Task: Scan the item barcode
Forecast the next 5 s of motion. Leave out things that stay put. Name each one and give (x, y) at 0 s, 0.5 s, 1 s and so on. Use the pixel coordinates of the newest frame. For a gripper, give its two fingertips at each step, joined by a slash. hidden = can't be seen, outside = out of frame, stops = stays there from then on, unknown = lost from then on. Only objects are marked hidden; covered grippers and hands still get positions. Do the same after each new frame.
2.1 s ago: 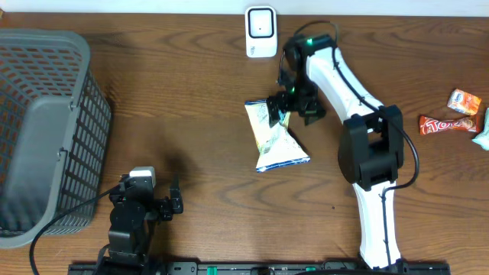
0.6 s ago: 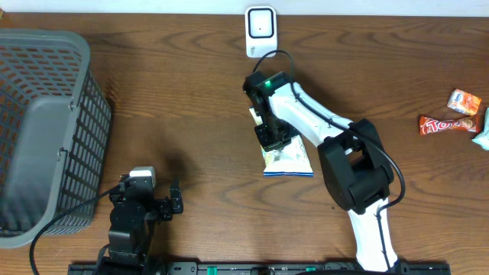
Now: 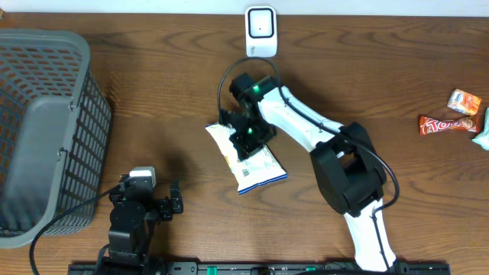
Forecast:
white snack bag with blue edges: (245, 154) (245, 154) (246, 155) (252, 147) (253, 146) (253, 147) (253, 147) (253, 147) (247, 150) (243, 144) (240, 130)
robot's right gripper: (240, 155)/(240, 155) (237, 108)/(237, 108) (248, 131)/(248, 131) (268, 108)/(268, 108) (248, 152)/(248, 152) (234, 176)/(234, 176) (244, 127)/(281, 125) (263, 134)/(291, 140) (248, 139)/(272, 143) (248, 154)/(248, 154) (251, 123)/(251, 123)

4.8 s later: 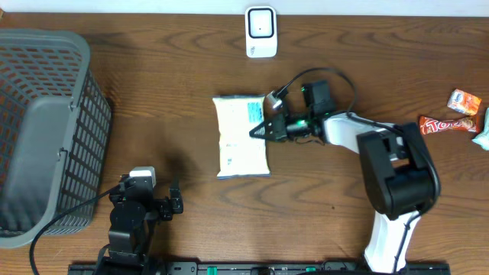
white snack bag with blue edges: (241, 136) (238, 120) (239, 114) (252, 98) (285, 103) (307, 102) (309, 102) (310, 103) (303, 102) (270, 102) (240, 78)
robot's right gripper: (250, 132)/(250, 132) (254, 121)/(254, 121) (254, 108)/(254, 108) (261, 88)/(261, 88) (283, 72)/(283, 72) (279, 90)/(303, 81) (280, 102)/(310, 87) (282, 101)/(313, 89) (296, 101)/(296, 101) (260, 106)/(260, 106) (229, 86)/(229, 86)

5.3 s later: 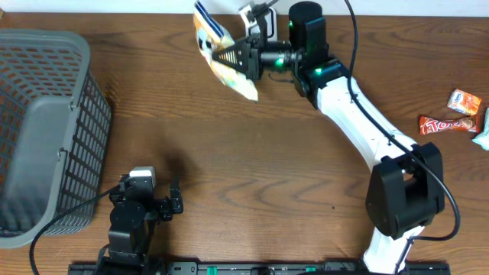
white snack bag with blue edges: (223, 53) (226, 42) (231, 15) (240, 11) (252, 13) (256, 16) (243, 13) (235, 12) (247, 20) (258, 25) (262, 16)
robot's right gripper: (213, 54)/(213, 54) (218, 33)/(219, 33) outside outside outside outside (233, 6)/(233, 6) outside outside (273, 14)/(273, 13) outside

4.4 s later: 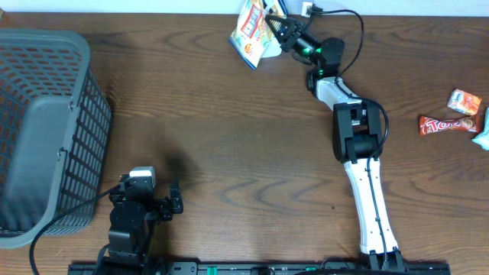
white snack bag with blue edges: (258, 27) (261, 18) (264, 8) (264, 6) (236, 10) (187, 33) (170, 58) (332, 57) (379, 74) (426, 91) (451, 82)
small orange packet: (464, 102) (464, 102) (464, 102) (464, 102) (464, 102) (464, 102) (464, 102) (464, 102) (469, 103) (474, 105) hidden
robot's right gripper: (270, 15)/(270, 15) outside outside outside outside (154, 27)/(154, 27) (177, 50)/(177, 50) (325, 45)/(325, 45) (417, 61)/(417, 61) (442, 104)/(445, 104) (461, 53)/(461, 53)

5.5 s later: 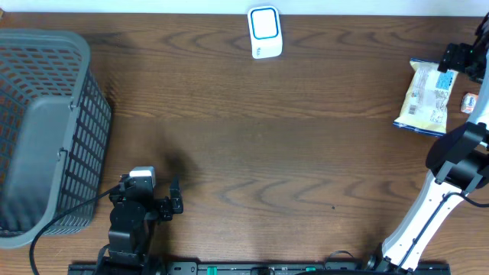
robot's right gripper: (449, 68)/(487, 81) (480, 22)/outside (475, 48)/outside (477, 103)/outside (473, 141)/outside (456, 201)/outside (448, 192)/outside (408, 159)/(474, 151) (372, 159)/(424, 149) (353, 158)/(399, 145) (342, 158)/(383, 147)

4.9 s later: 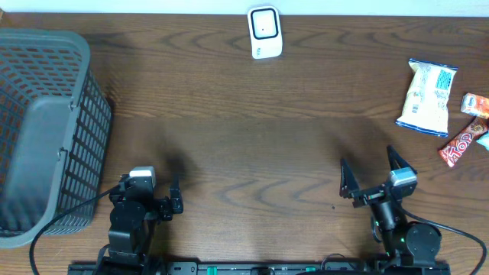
robot's left gripper: (135, 176)/(175, 175) (135, 176)/(175, 175) (135, 176)/(175, 175) (135, 176)/(175, 175) (135, 176)/(175, 175) (135, 176)/(174, 175) (128, 160)/(169, 158) stops
robot's right gripper: (343, 158)/(385, 146) (343, 158)/(383, 150) (346, 158)/(387, 152) (355, 155)/(397, 154) stops

